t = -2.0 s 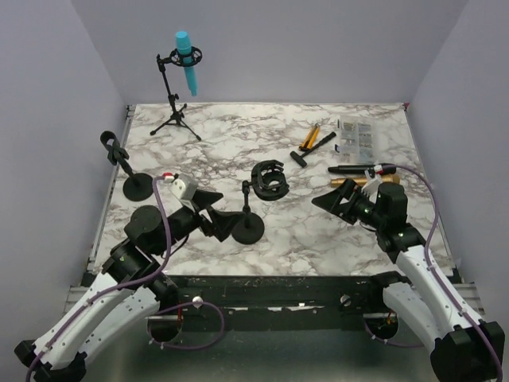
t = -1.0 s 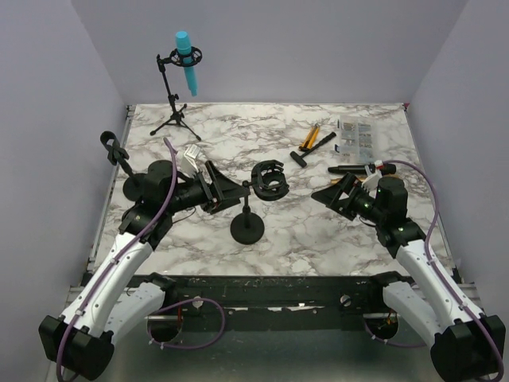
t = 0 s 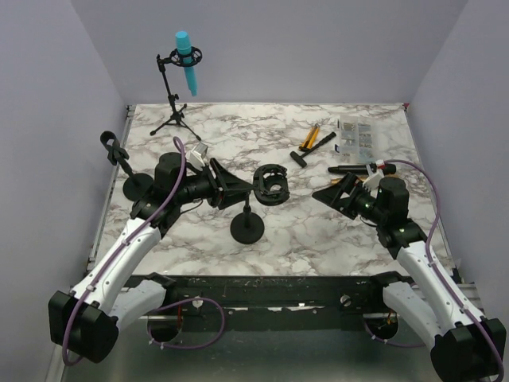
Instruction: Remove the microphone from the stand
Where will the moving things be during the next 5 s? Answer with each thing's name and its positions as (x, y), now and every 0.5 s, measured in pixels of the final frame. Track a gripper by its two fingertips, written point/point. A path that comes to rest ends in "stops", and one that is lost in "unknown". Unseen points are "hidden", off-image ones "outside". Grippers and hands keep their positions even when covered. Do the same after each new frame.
black round-base stand with shock mount: (258, 205) (257, 211) (257, 212) (257, 212) (257, 212) (247, 211) (200, 205) (152, 200) (113, 200) (100, 206) (99, 206)
robot's left gripper: (248, 194)/(252, 187) (248, 209)/(254, 200) (236, 204)/(252, 198) (229, 198)/(246, 209) (240, 196)/(253, 217) (254, 202)/(258, 211) (234, 189)/(241, 196) (151, 179)/(161, 175) (106, 204)/(112, 196) (93, 213)/(98, 204) (86, 220)/(100, 193)
robot's right gripper: (315, 194)/(329, 202) (314, 198)/(328, 207) (313, 199)/(328, 208) (314, 201)/(329, 210) stops

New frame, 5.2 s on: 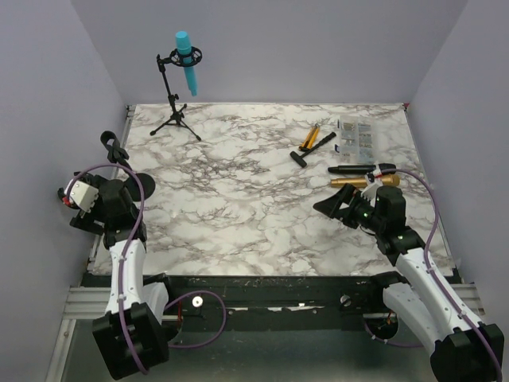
black tripod microphone stand: (176, 94) (176, 94) (176, 94) (176, 94) (176, 94) (176, 94) (177, 95) (189, 105) (240, 146) (251, 184) (253, 196)
blue microphone: (187, 63) (187, 63) (187, 63) (187, 63) (187, 63) (187, 63) (187, 63) (199, 71) (253, 115) (266, 160) (271, 176)
robot's left gripper: (86, 216)/(101, 189) (98, 192)/(120, 171) (137, 151)/(164, 146) (157, 101)/(181, 100) (158, 85)/(176, 84) (163, 82)/(181, 80) (159, 68)/(166, 66) (180, 79)/(182, 79) (233, 124)/(235, 124) (241, 156)/(243, 157) (237, 179)/(256, 181)
robot's right gripper: (315, 205)/(331, 212) (314, 205)/(330, 214) (315, 205)/(331, 214) (315, 205)/(331, 214) (320, 198)/(338, 206) (329, 194)/(348, 204) (329, 194)/(348, 204) (328, 193)/(348, 203) (328, 192)/(349, 200) (321, 190)/(340, 196) (305, 200)/(322, 206)

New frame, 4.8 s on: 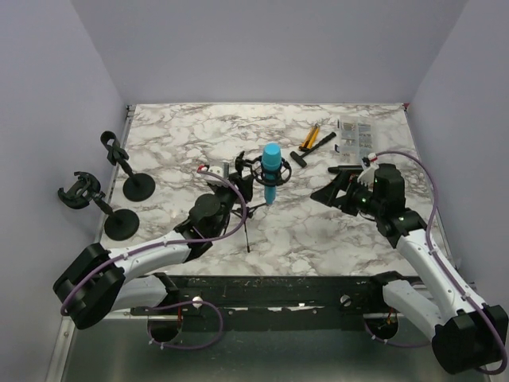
blue microphone: (271, 173) (270, 184) (270, 184) (270, 182) (271, 184) (272, 186) (273, 186) (274, 178) (279, 158) (291, 138) (337, 120)
robot's left gripper: (240, 172)/(252, 173) (228, 182)/(252, 183) (202, 192)/(228, 198) (180, 162)/(212, 172) (229, 142)/(248, 155) (222, 148)/(240, 158) stops
robot's right gripper: (312, 195)/(329, 202) (301, 203)/(318, 209) (298, 205)/(315, 211) (268, 206)/(285, 204) (273, 189)/(297, 182) (268, 177)/(289, 167) (266, 171)/(281, 163) (267, 164)/(281, 157) (273, 138)/(288, 131) (285, 113)/(302, 108) (343, 95)/(363, 96)

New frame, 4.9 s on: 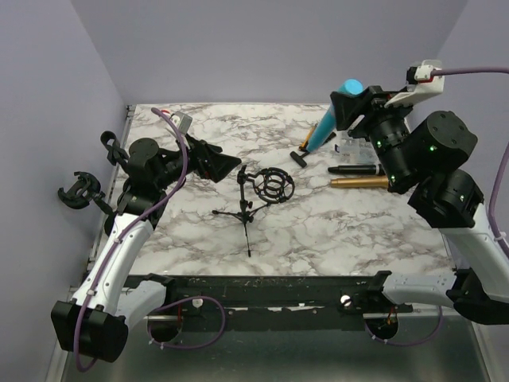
blue microphone: (334, 115) (356, 157) (362, 193) (363, 202) (366, 201) (367, 199) (368, 197) stops
robot's left gripper: (222, 148)/(240, 158) (222, 148)/(240, 158) (222, 149)/(240, 160) (222, 149)/(239, 160) (222, 150)/(239, 161) (222, 150)/(239, 161) (222, 150)/(239, 161) (221, 149)/(239, 161) (217, 156)/(236, 173) stops
robot's right gripper: (336, 91)/(356, 91) (353, 129)/(371, 133) (377, 175)/(386, 186) (388, 190)/(393, 203) (398, 196)/(398, 210) (395, 187)/(393, 209) (386, 173)/(394, 197) (300, 199)/(317, 208) (267, 210)/(268, 220) (254, 203)/(253, 216) (249, 201)/(248, 209)

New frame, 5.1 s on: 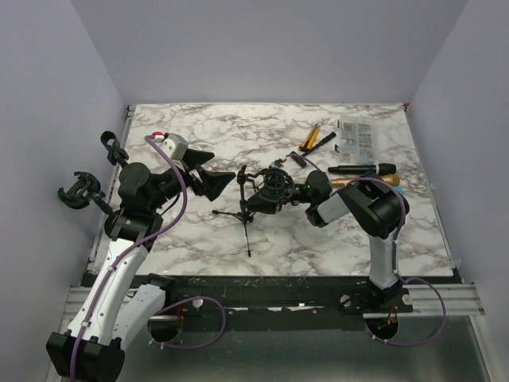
black tripod microphone stand: (254, 202) (251, 198) (249, 192) (252, 191) (252, 190) (252, 190) (252, 190) (251, 188) (253, 182) stops
robot's right gripper: (248, 202)/(247, 208) (245, 204)/(245, 204) (242, 198)/(243, 198) (245, 195)/(248, 193) (247, 197)/(255, 194) (252, 197)/(261, 202) (245, 191)/(247, 197) (245, 192)/(246, 196) (246, 186)/(250, 187) (249, 187)/(253, 186) (249, 190)/(260, 189)

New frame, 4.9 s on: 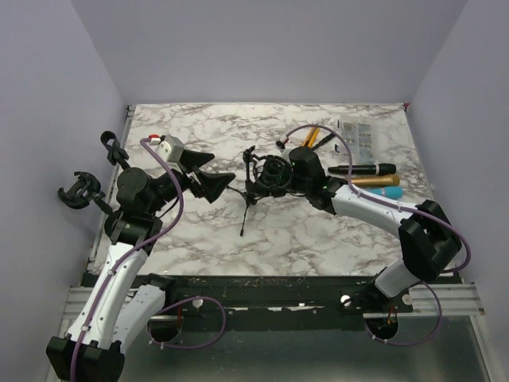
robot's right gripper: (250, 189)/(259, 188) (248, 188)/(262, 192) (242, 186)/(248, 194) (250, 184)/(253, 192) (249, 185)/(251, 191) (250, 184)/(250, 185) (253, 180)/(256, 180) (261, 183)/(278, 182) (278, 140)/(300, 140) (253, 131)/(274, 126) (250, 152)/(269, 147)

